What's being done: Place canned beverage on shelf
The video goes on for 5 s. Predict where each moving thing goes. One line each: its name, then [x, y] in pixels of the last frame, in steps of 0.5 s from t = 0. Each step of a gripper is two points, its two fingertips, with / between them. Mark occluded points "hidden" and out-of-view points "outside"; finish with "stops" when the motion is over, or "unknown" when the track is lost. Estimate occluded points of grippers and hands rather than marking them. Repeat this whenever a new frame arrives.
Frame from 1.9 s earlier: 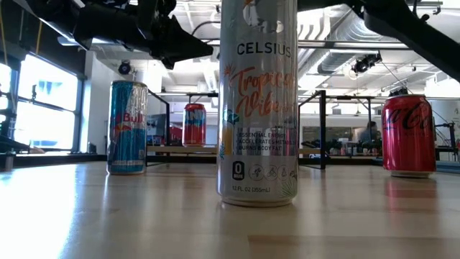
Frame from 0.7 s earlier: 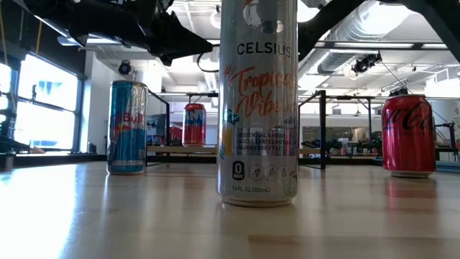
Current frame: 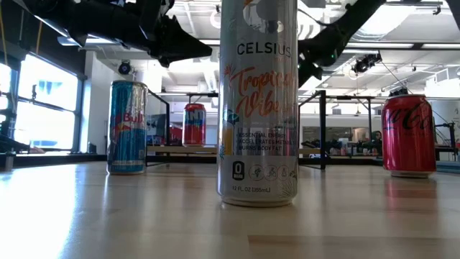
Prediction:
robot's left gripper: [212, 52]/[212, 52] [211, 54]/[211, 54] [201, 64]/[201, 64] [199, 68]/[199, 68] [199, 70]/[199, 70] [199, 71]/[199, 71] [198, 74]/[198, 74] stops
robot's right gripper: [247, 122]/[247, 122] [251, 120]/[251, 120] [245, 126]/[245, 126] [238, 125]/[238, 125] [241, 125]/[241, 125] [233, 120]/[233, 120] [241, 123]/[241, 123] [241, 123]/[241, 123] [236, 130]/[236, 130] [228, 129]/[228, 129] [220, 114]/[220, 114]

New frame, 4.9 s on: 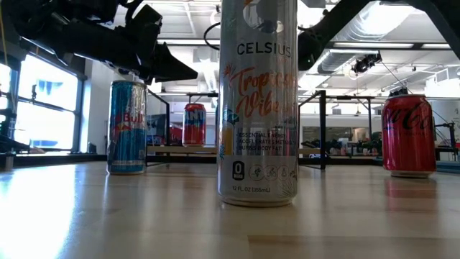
silver Celsius can: [257, 98] [257, 98] [257, 98] [257, 98] [257, 98] [257, 98] [253, 98] [247, 98] [249, 65] [261, 36] [260, 67]
robot's right gripper: [219, 115]/[219, 115] [218, 111]/[218, 111] [232, 75]/[232, 75] [279, 29]/[275, 35] outside/[282, 8] outside/[235, 9] [252, 2]/[233, 47] [238, 25]/[229, 51] outside/[236, 9] outside/[257, 5] [254, 58]/[254, 61]

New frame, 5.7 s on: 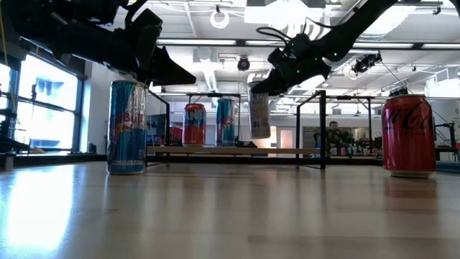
silver Celsius can: [259, 110] [256, 119] stops
robot's right gripper: [251, 90]/[250, 93] [248, 98]/[247, 101] [246, 102]/[247, 104] [244, 93]/[247, 95] [257, 62]/[257, 64] [272, 63]/[272, 63] [295, 36]/[295, 36] [322, 56]/[319, 58] [382, 65]/[376, 74] [403, 90]/[402, 92] [401, 99]/[403, 102]

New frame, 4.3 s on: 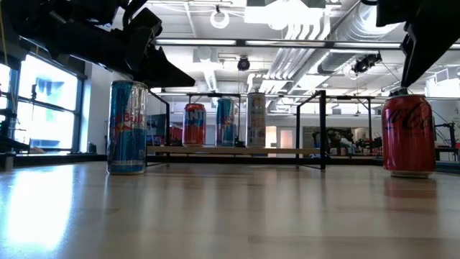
red Coca-Cola can: [408, 136] [408, 136] [407, 136] [407, 137] [406, 137] [405, 137] [393, 130] [348, 99] [302, 76] [297, 100] [293, 124]
robot's right gripper: [408, 82]/[403, 87] [399, 94]/[401, 97] [399, 99]/[401, 101] [405, 94]/[407, 97] [401, 99]/[403, 102] [397, 106]/[399, 108] [392, 107]/[394, 108] [351, 60]/[351, 70] [288, 42]/[289, 48] [288, 85]/[288, 86] [290, 102]/[291, 103]

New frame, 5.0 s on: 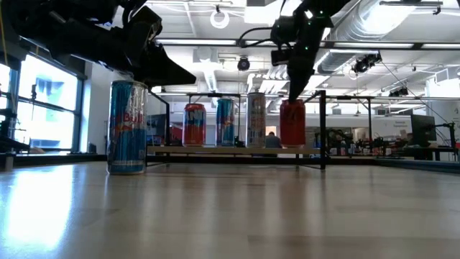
red Coca-Cola can: [293, 124] [286, 124] [286, 124] [285, 125] stops
robot's left gripper: [196, 80]/[196, 80] [196, 80]/[196, 80] [195, 80]/[195, 80] [195, 81]/[195, 81] [195, 81]/[195, 81] [195, 81]/[195, 81] [195, 81]/[195, 81] [195, 81]/[195, 81] [196, 80]/[196, 80] [197, 72]/[197, 72] [216, 40]/[216, 40]
robot's right gripper: [290, 102]/[291, 103] [283, 100]/[285, 100] [284, 87]/[285, 88] [287, 102]/[287, 102] [284, 105]/[284, 105] [280, 74]/[280, 74] [279, 58]/[279, 58] [277, 55]/[277, 55] [259, 35]/[259, 35] [294, 50]/[294, 50] [300, 44]/[300, 44]

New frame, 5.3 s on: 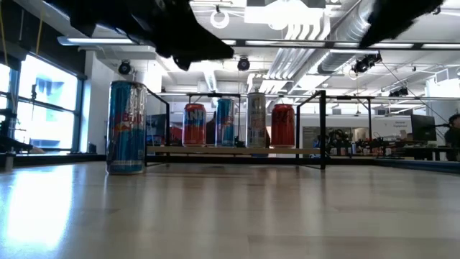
orange Fanta can: hidden hidden hidden hidden hidden hidden [333, 90] [301, 116] [276, 133] [272, 134] [272, 134]
robot's left gripper: [233, 53]/[233, 53] [238, 61]/[238, 61] [236, 56]/[236, 56] [234, 54]/[234, 54] [233, 57]/[233, 57] [231, 56]/[231, 56] [225, 51]/[225, 51] [221, 50]/[221, 50] stops
robot's right gripper: [362, 44]/[360, 47] outside outside outside outside outside [426, 44]/[410, 58] [280, 89]/[283, 95] [260, 107]/[263, 112] [261, 83]/[260, 87] [315, 79]/[313, 79]

